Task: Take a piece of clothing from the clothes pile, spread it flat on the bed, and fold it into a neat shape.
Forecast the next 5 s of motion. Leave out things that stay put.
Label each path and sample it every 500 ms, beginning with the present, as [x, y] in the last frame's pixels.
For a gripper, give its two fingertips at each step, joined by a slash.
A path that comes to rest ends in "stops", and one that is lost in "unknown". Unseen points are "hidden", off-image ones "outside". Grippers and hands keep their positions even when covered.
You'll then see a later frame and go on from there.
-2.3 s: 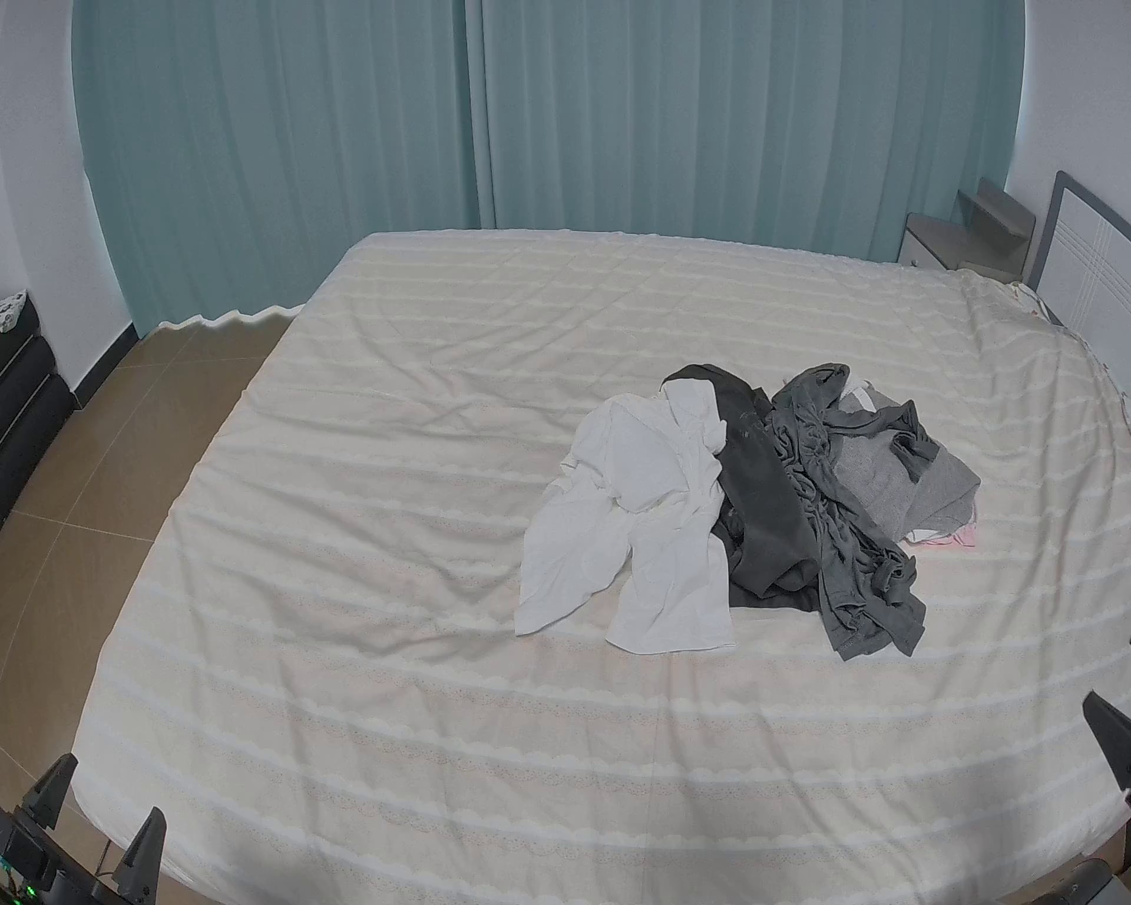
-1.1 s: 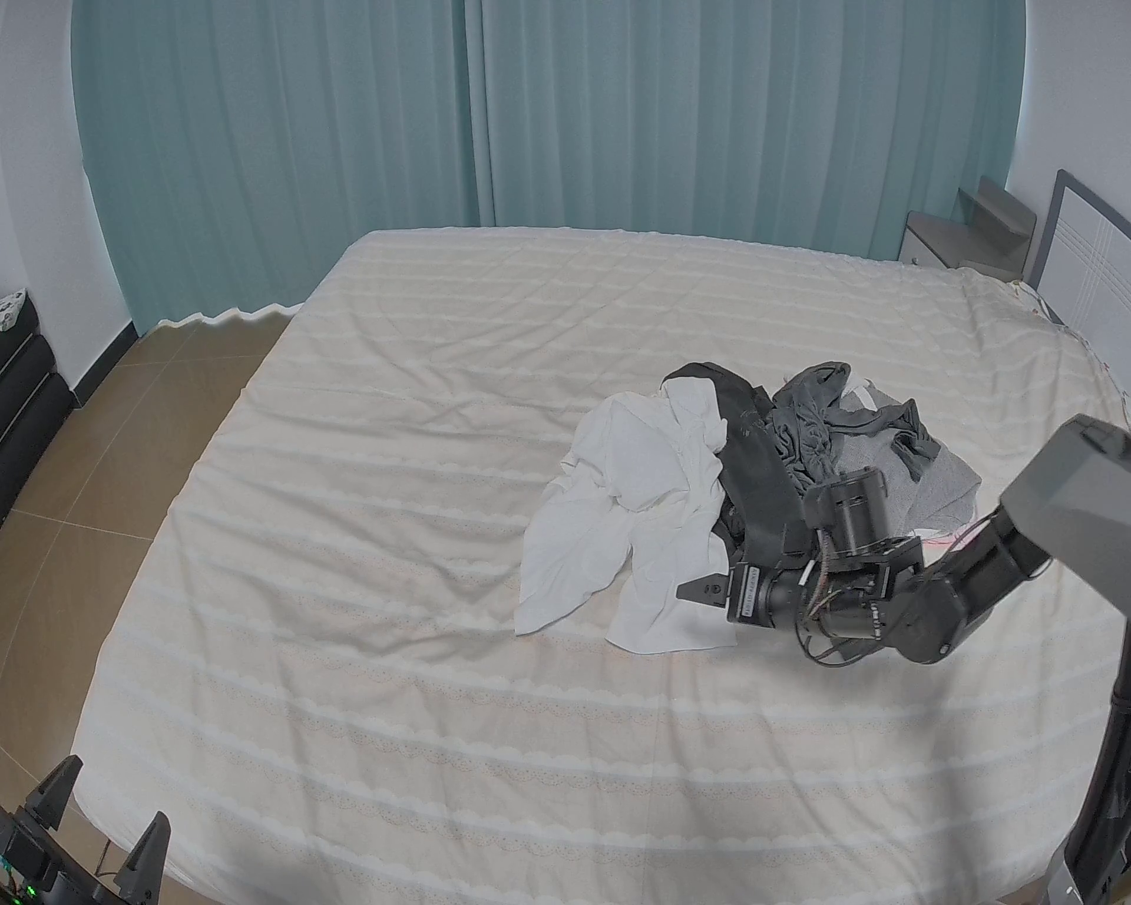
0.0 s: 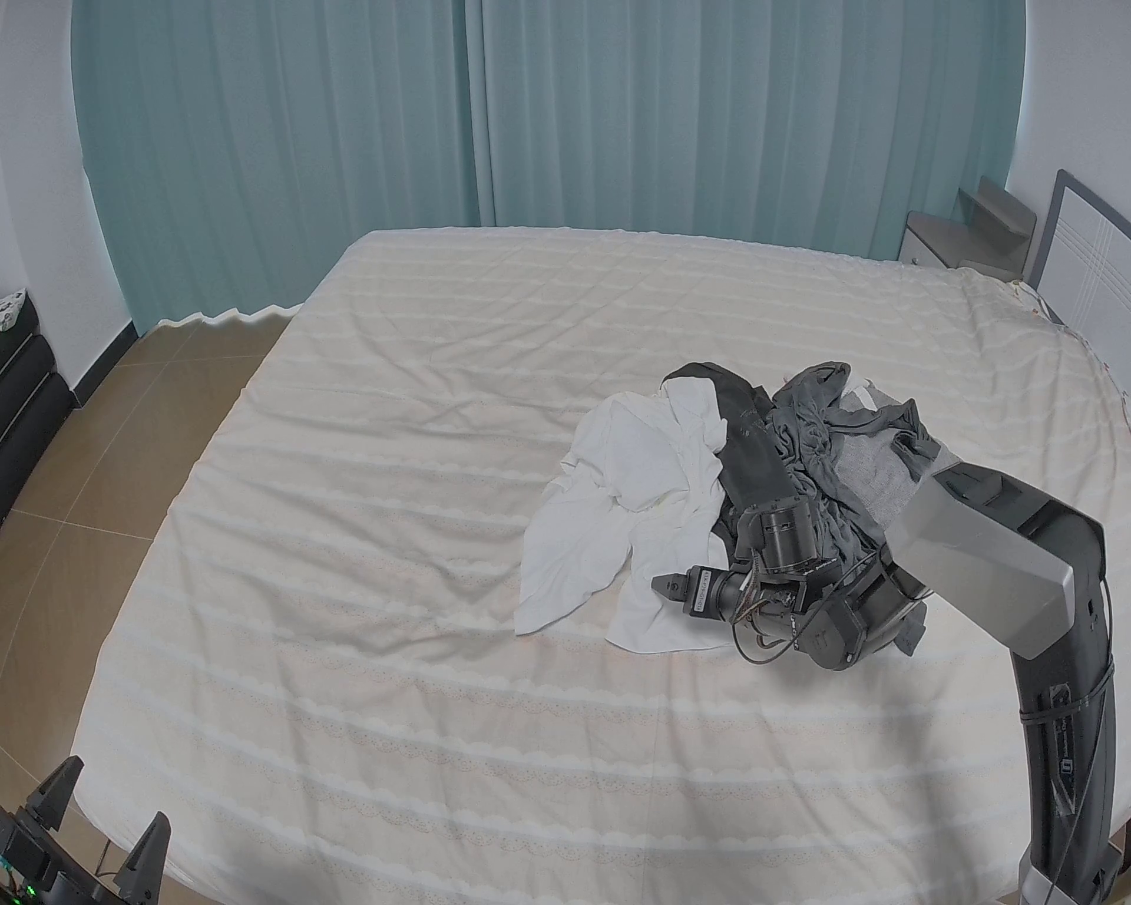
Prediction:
robot's right gripper: [656, 574]/[724, 586] [671, 588]/[676, 589] [690, 586]/[696, 587] [717, 559]/[722, 561] [706, 634]/[716, 636] [648, 652]/[720, 670] [665, 668]/[736, 684] [643, 672]/[716, 687] [666, 671]/[672, 672] [672, 659]/[675, 661] [711, 590]/[714, 591]

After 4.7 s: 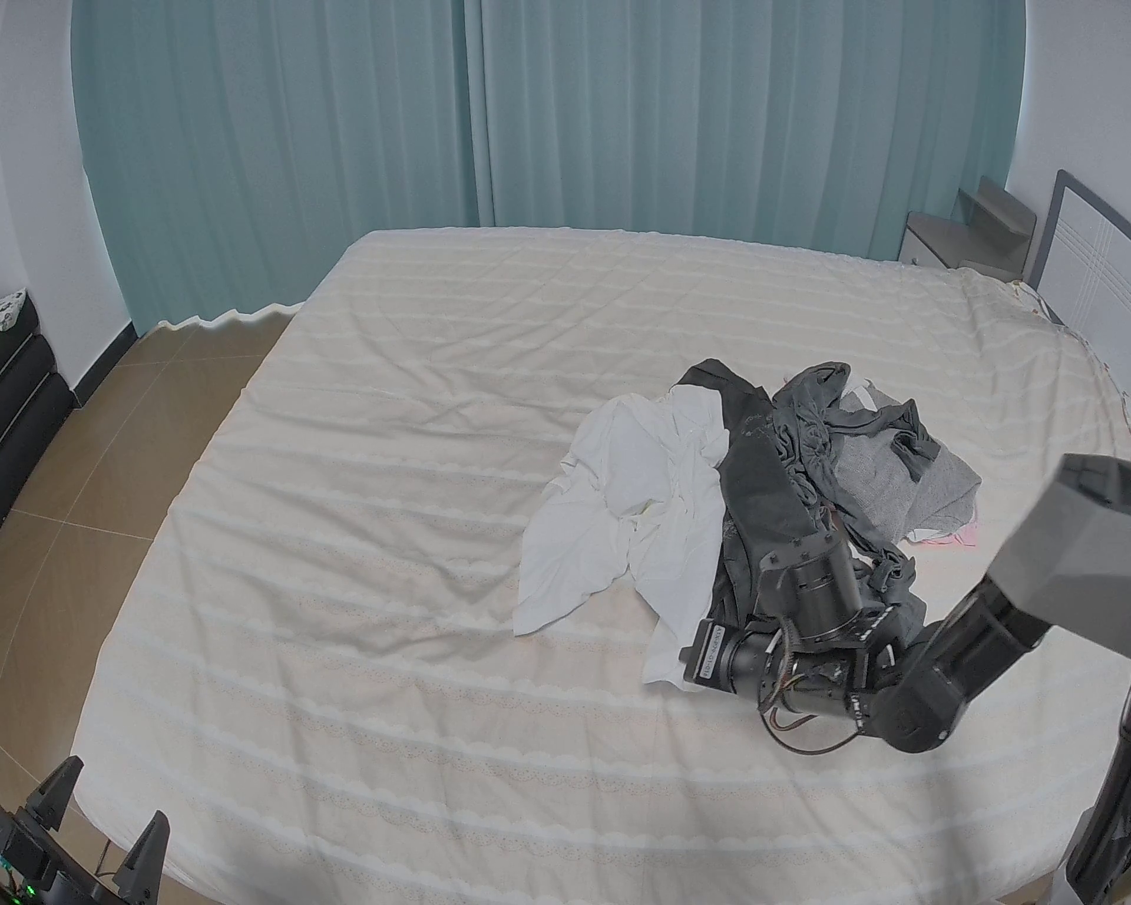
white printed T-shirt: [638, 529] [635, 512] [638, 490] [663, 450] [680, 395] [635, 552] [603, 684] stops
robot's left gripper: [78, 765]/[157, 819] [77, 762]/[162, 825] [2, 650]/[65, 726] [193, 680]/[273, 782] [350, 660]/[429, 753] [440, 685]/[519, 766] [440, 706]/[518, 782] [390, 724]/[471, 802] [336, 666]/[432, 729] [327, 656]/[424, 717] [324, 654]/[420, 713]
robot's right gripper: [682, 646]/[685, 647] [730, 542]/[734, 543] [746, 435]/[749, 437] [724, 236]/[727, 240] [726, 42]/[728, 51] outside outside [673, 606]/[693, 602] [592, 815]/[681, 789] [573, 841]/[663, 816] [575, 808]/[642, 793]

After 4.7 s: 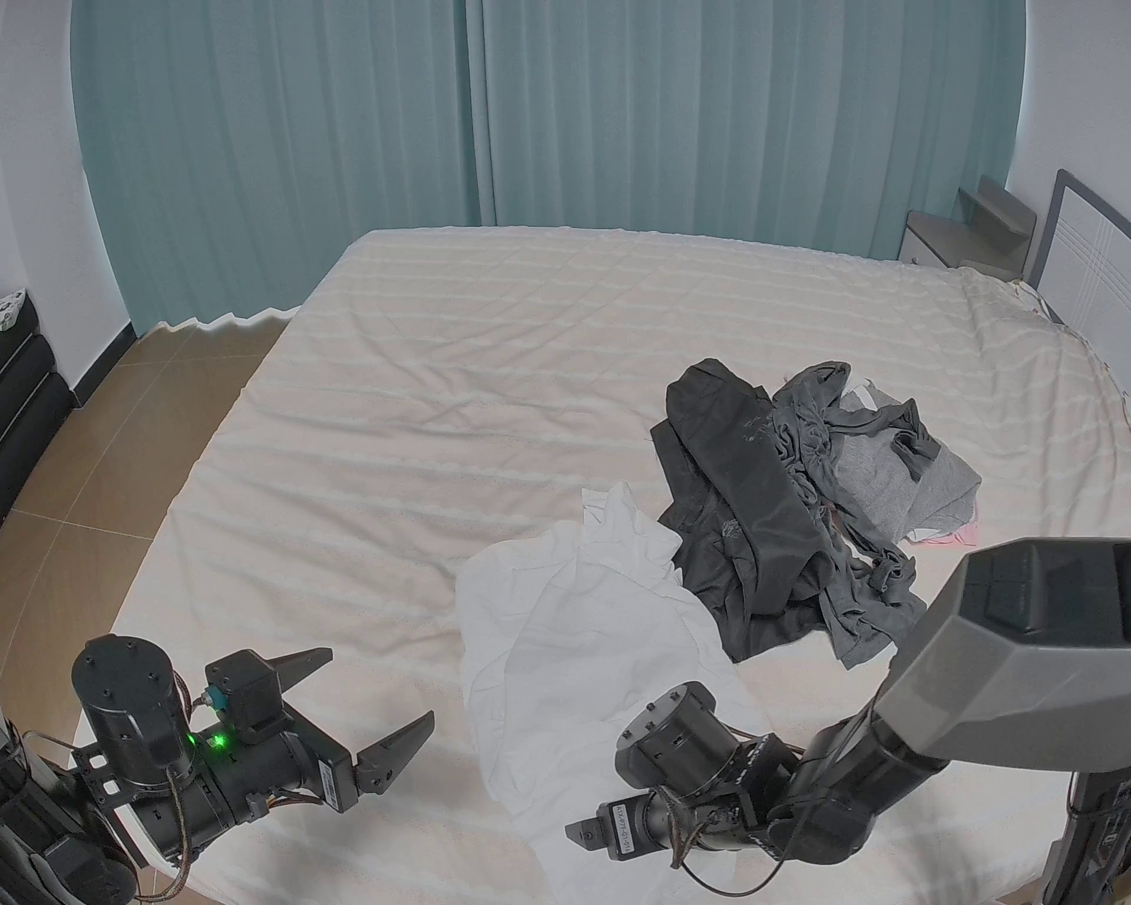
white printed T-shirt: [604, 693] [601, 680] [598, 666] [610, 622] [632, 558] [653, 494] [659, 478] [661, 474] [663, 477] [682, 488] [703, 525]
robot's left gripper: [326, 655]/[423, 715] [322, 653]/[418, 712] [322, 654]/[419, 713] [333, 669]/[428, 727] [379, 682]/[472, 746] [439, 722]/[532, 781] [452, 681]/[550, 734] [464, 675]/[564, 725] [502, 657]/[590, 698] [528, 678]/[533, 680] [413, 595]/[418, 597]
robot's right gripper: [567, 820]/[658, 798] [604, 799]/[612, 797] [606, 736]/[613, 735] [641, 546]/[647, 547] [666, 336]/[672, 340] [662, 259]/[668, 265] [665, 256]/[670, 263] [667, 243]/[673, 250] [668, 252]/[673, 259] [714, 268]/[719, 275] [829, 307]/[831, 312]

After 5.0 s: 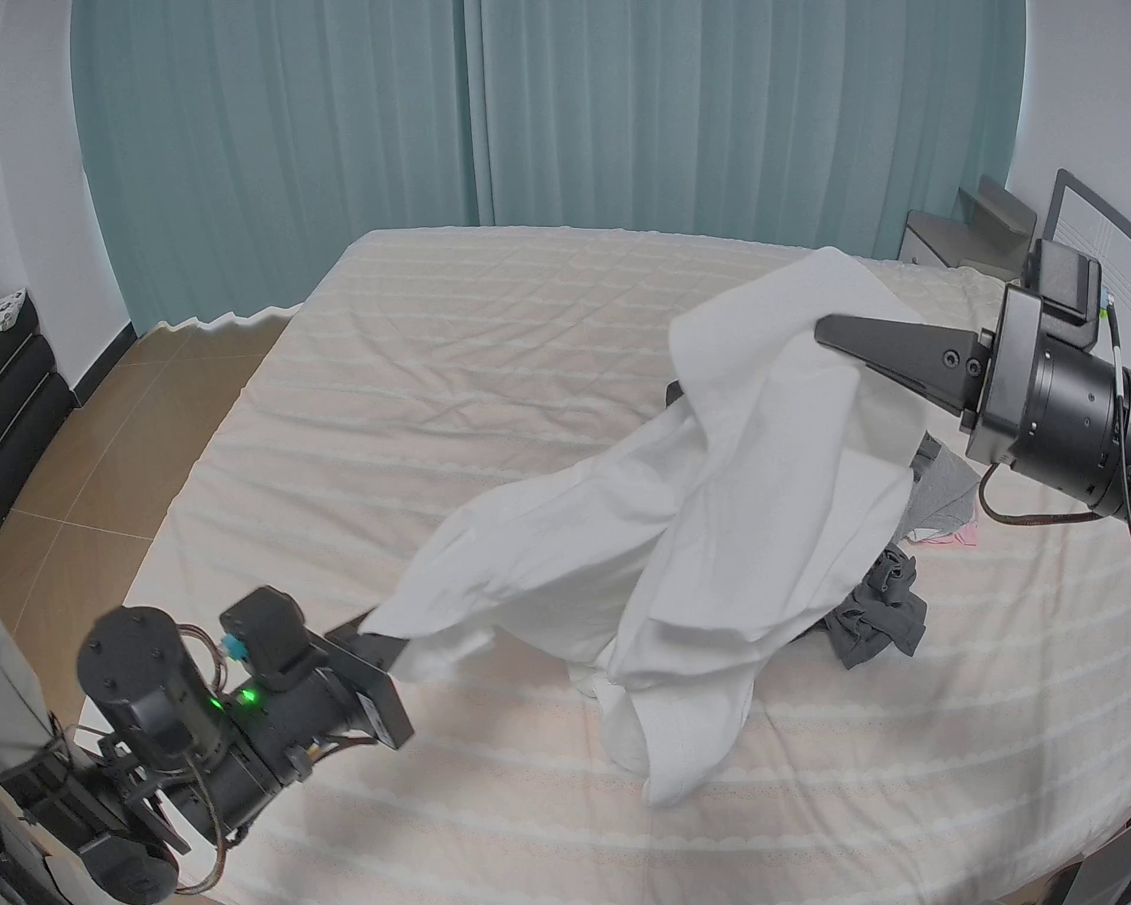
white printed T-shirt: [703, 525] [642, 491] [581, 431] [548, 405] [541, 411] [543, 421] [545, 438] [549, 453] [556, 456] [563, 458] [568, 455]
robot's left gripper: [413, 595]/[418, 597] [232, 378]/[236, 377] [133, 201]/[137, 198] [40, 190]/[44, 186] [33, 229]/[36, 226] [21, 243]/[25, 239] [22, 251]/[25, 248] [22, 259]/[25, 256] [21, 282]/[25, 279] [17, 289]/[21, 287] [4, 293]/[7, 290]
robot's right gripper: [829, 307]/[831, 312] [892, 327]/[893, 331] [918, 270]/[918, 274] [961, 241]/[959, 245] [966, 247]/[963, 252] [963, 267]/[961, 271] [961, 271]/[958, 275] [957, 271]/[955, 275] [960, 281]/[958, 284] [1002, 298]/[997, 300] [1058, 285]/[1051, 287]

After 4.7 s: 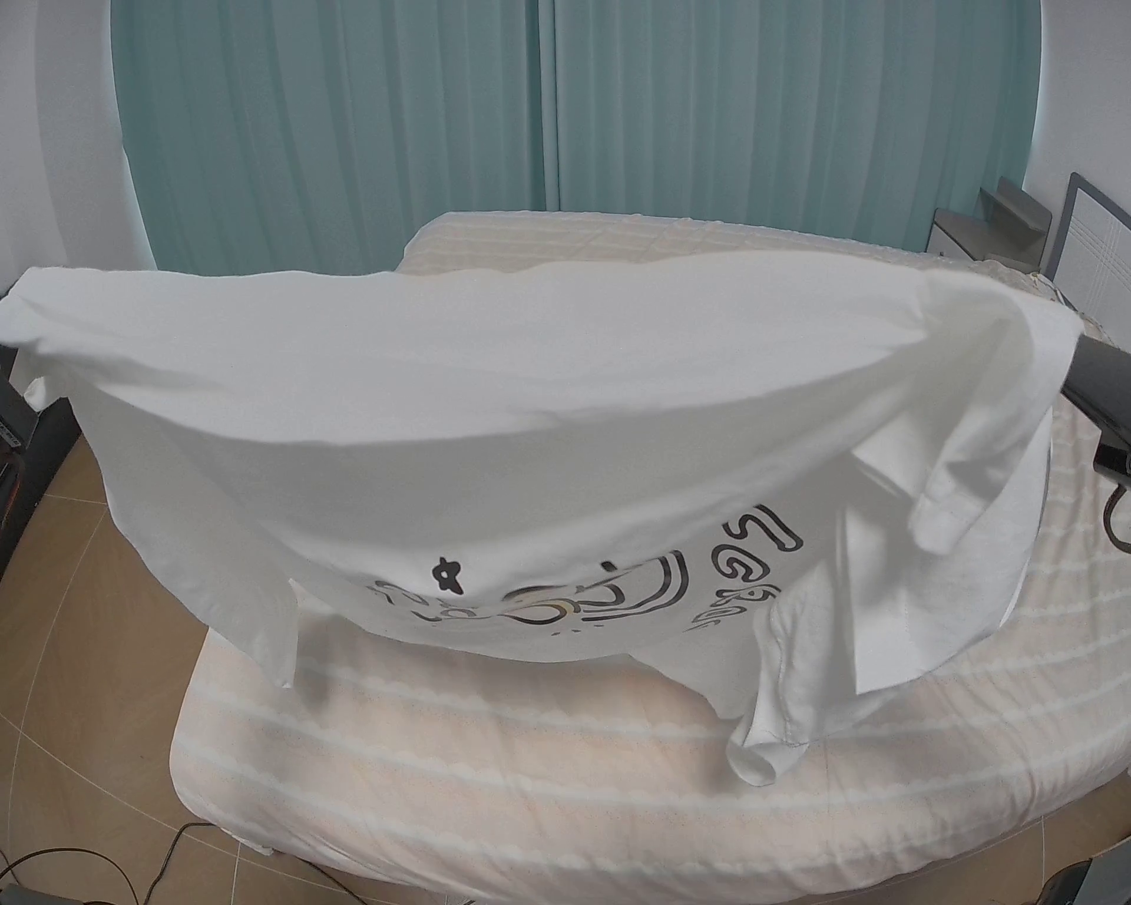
white printed T-shirt: [565, 460] [570, 452] [574, 445] [575, 446] [574, 454] [572, 469] [567, 514] [558, 548] [555, 597] [551, 612] [554, 629]
black garment: hidden hidden hidden hidden hidden hidden [809, 384] hidden [848, 440] [855, 467] [859, 477]
robot's left gripper: [15, 290]/[18, 287] outside outside outside outside outside [57, 343]/[61, 341] [152, 333]/[157, 332] [219, 355]/[224, 354] [264, 391]/[268, 389] [289, 416]/[293, 414]
robot's right gripper: [1022, 297]/[1017, 300] [1086, 272]/[1079, 275] [1116, 255]/[1108, 257] [1116, 249]/[1108, 251] outside outside [978, 267]/[976, 270] [858, 262]/[860, 264] [786, 280]/[790, 282] [735, 308]/[740, 310] [725, 331]/[729, 335]

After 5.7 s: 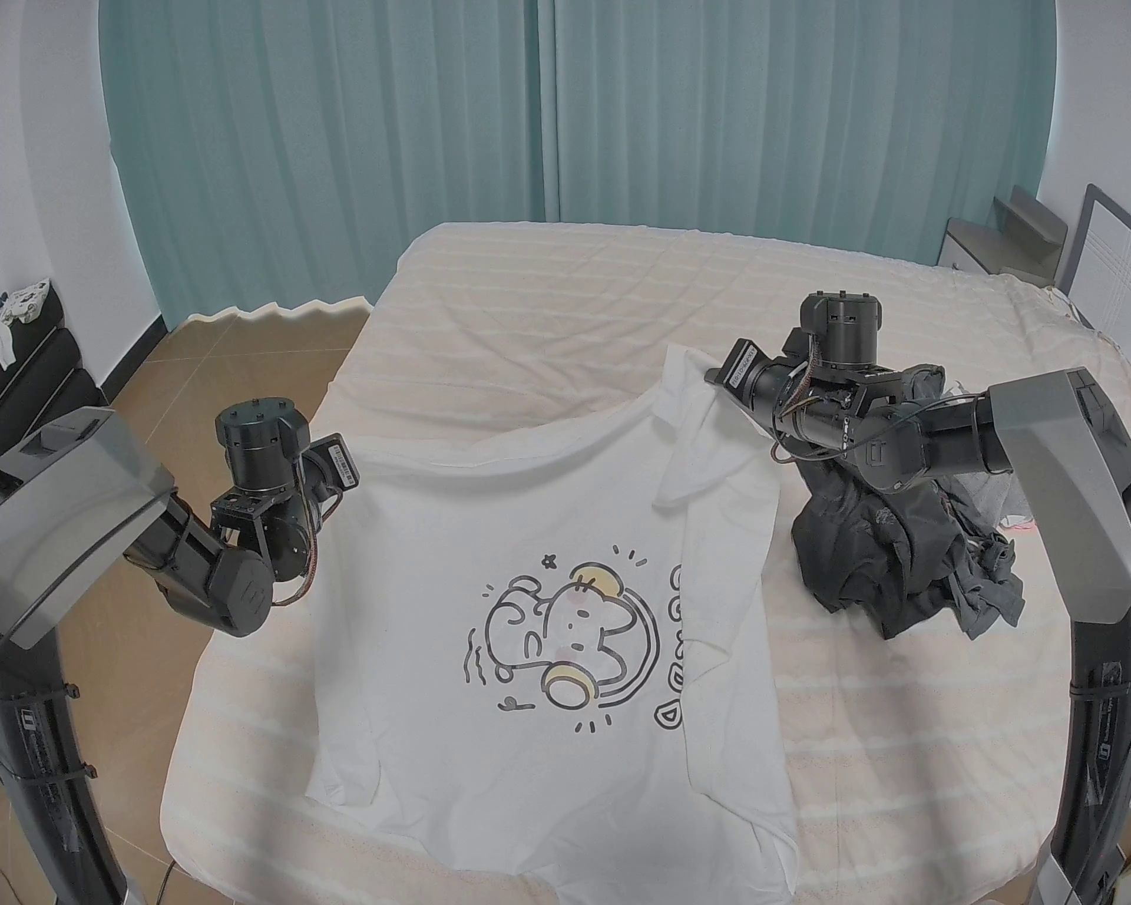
white printed T-shirt: [555, 643] [553, 652] [552, 660] [551, 667] stops
robot's left gripper: [304, 444]/[308, 442] [315, 450]/[318, 448] [286, 451]/[341, 427] [254, 449]/[320, 420] [231, 495]/[299, 453] [229, 613]/[295, 559] [229, 627]/[295, 573] stops
robot's right gripper: [709, 368]/[712, 372] [699, 396]/[702, 399] [677, 384]/[724, 429] [713, 423]/[764, 471] [705, 535]/[775, 563] [657, 689]/[741, 688] [644, 682]/[726, 686] [634, 670]/[711, 684] [649, 669]/[698, 679] [692, 669]/[695, 670] [765, 633]/[768, 633]

